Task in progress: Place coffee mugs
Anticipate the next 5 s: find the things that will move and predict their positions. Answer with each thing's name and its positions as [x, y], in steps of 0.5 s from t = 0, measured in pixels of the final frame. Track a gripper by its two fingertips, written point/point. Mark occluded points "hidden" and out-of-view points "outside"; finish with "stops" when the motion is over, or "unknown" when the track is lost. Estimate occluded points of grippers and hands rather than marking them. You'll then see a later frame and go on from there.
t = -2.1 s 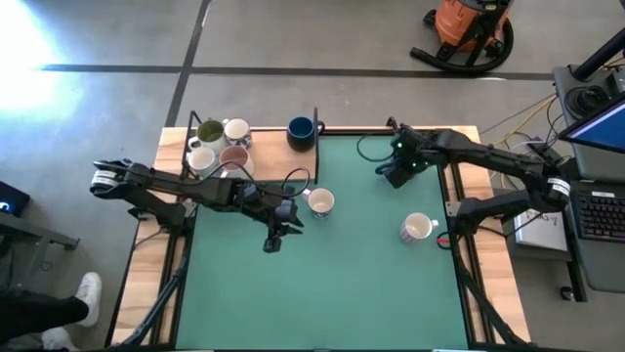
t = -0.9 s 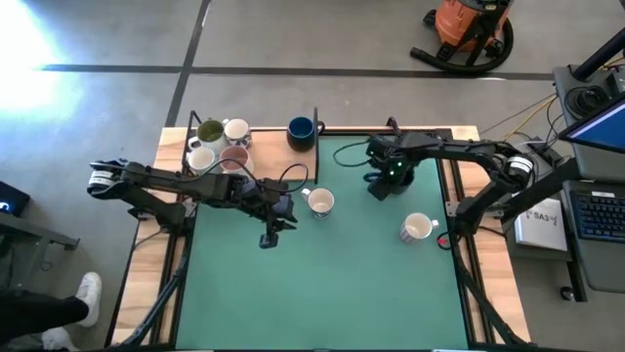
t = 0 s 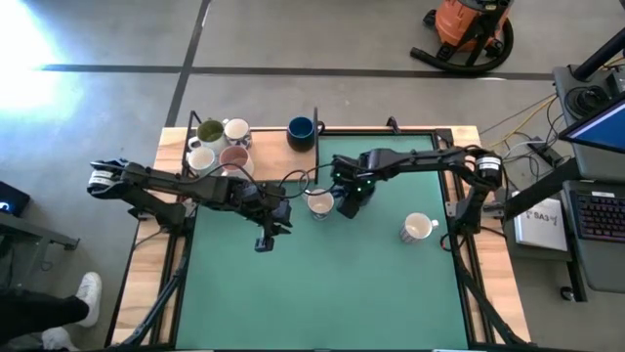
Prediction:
white mug with red pattern: [417, 228] [417, 228] [417, 228] [417, 226] [417, 226] hidden [350, 222] hidden hidden hidden hidden
white mug with blue pattern: [319, 203] [319, 203] [319, 203] [319, 203] [319, 203] [319, 203] [319, 203] [318, 203] [315, 203] [298, 199] [295, 198]
robot's left gripper: [291, 228]/[290, 232] [292, 228]/[291, 232] [298, 228]/[297, 233] [298, 229]/[297, 234] [298, 229]/[297, 234] [296, 229]/[296, 234] [295, 222]/[295, 227] [284, 213]/[285, 217] [282, 209]/[283, 213] [279, 208]/[280, 212] [274, 207]/[275, 211]
robot's right gripper: [348, 200]/[349, 198] [361, 205]/[364, 200] [395, 227]/[399, 222] [407, 233]/[414, 226] [401, 235]/[402, 234] [370, 229]/[370, 229] [354, 225]/[354, 225] [340, 230]/[340, 230] [326, 241]/[325, 240] [308, 243]/[308, 242] [305, 244]/[305, 243]

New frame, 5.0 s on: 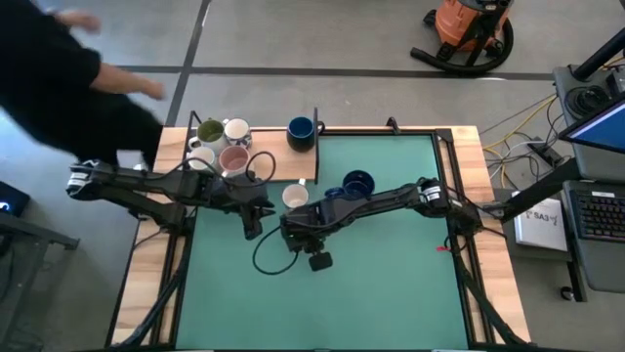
robot's left gripper: [274, 207]/[275, 211] [273, 210]/[274, 215] [275, 221]/[275, 226] [289, 246]/[288, 251] [301, 255]/[299, 260] [297, 256]/[295, 260] [298, 256]/[297, 261] [301, 249]/[299, 253] [301, 246]/[299, 250] [300, 243]/[298, 247] [305, 235]/[303, 240]
robot's right gripper: [305, 244]/[305, 243] [318, 244]/[316, 238] [329, 233]/[328, 225] [358, 230]/[360, 224] [379, 236]/[380, 230] [390, 230]/[392, 225] [391, 218]/[392, 213] stops

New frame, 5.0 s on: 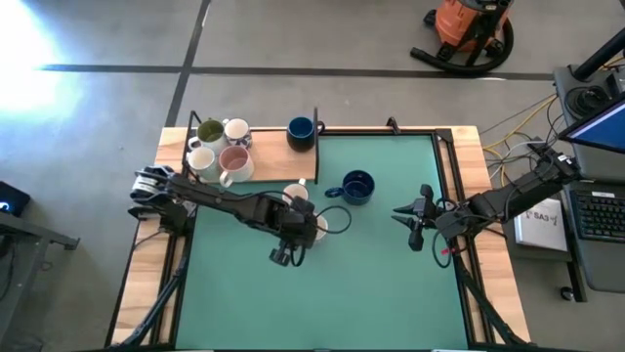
white mug with red pattern: [313, 230] [313, 230] [313, 230] [313, 230] [318, 226] [312, 205] hidden hidden hidden [267, 136] [267, 135]
robot's left gripper: [305, 235]/[303, 240] [308, 235]/[306, 239] [311, 235]/[309, 239] [311, 237]/[310, 241] [316, 238]/[316, 239] [311, 221]/[311, 222] [293, 184]/[293, 184] [273, 158]/[273, 159] [267, 151]/[267, 151] [265, 140]/[264, 141] [264, 140]/[263, 141]

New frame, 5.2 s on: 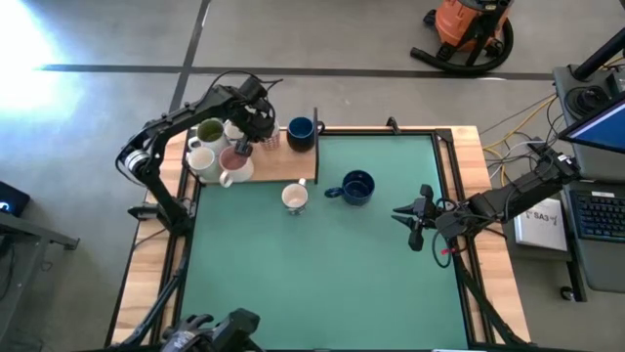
robot's left gripper: [265, 140]/[264, 141] [265, 139]/[265, 140] [266, 137]/[265, 141] [263, 139]/[262, 142] [271, 154]/[270, 157] [281, 185]/[280, 189] [293, 203]/[292, 209] [295, 208]/[293, 217] [296, 205]/[294, 214] [297, 205]/[296, 213] [298, 209]/[298, 210]

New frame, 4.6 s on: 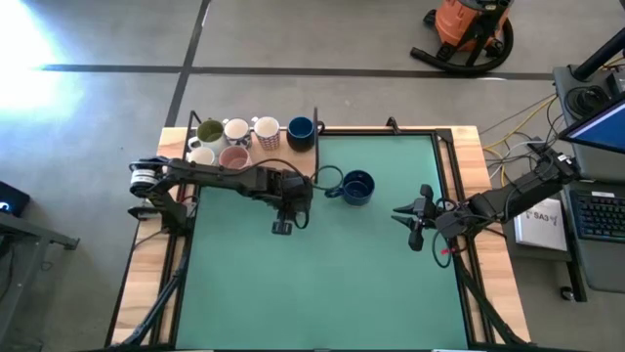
robot's left gripper: [297, 207]/[296, 213] [299, 208]/[299, 208] [291, 199]/[291, 199] [281, 179]/[281, 179] [274, 171]/[274, 171] [264, 170]/[264, 171] [260, 167]/[260, 168] [262, 168]/[262, 168] [263, 166]/[262, 168] [265, 162]/[263, 171] [289, 185]/[286, 194]

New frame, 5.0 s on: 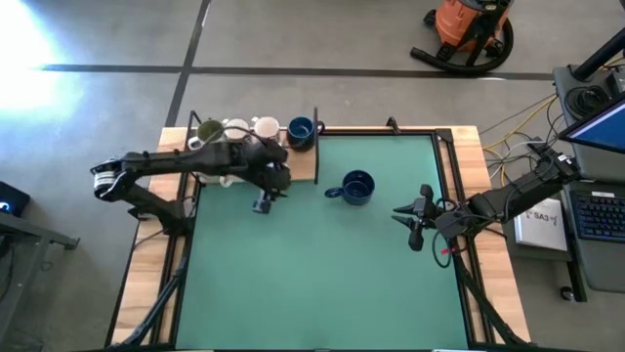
navy blue mug: [357, 187] [357, 187] [357, 187] [357, 187] [357, 187] [357, 187] [357, 187] [357, 188] [353, 191] [336, 193] [319, 194]
robot's left gripper: [289, 185]/[286, 194] [309, 191]/[306, 200] [323, 193]/[321, 202] [337, 189]/[338, 198] [338, 182]/[340, 192] [333, 180]/[336, 191] [330, 181]/[333, 191] [329, 186]/[331, 194] [329, 195]/[329, 198] [311, 207]/[313, 210] [292, 211]/[294, 214]

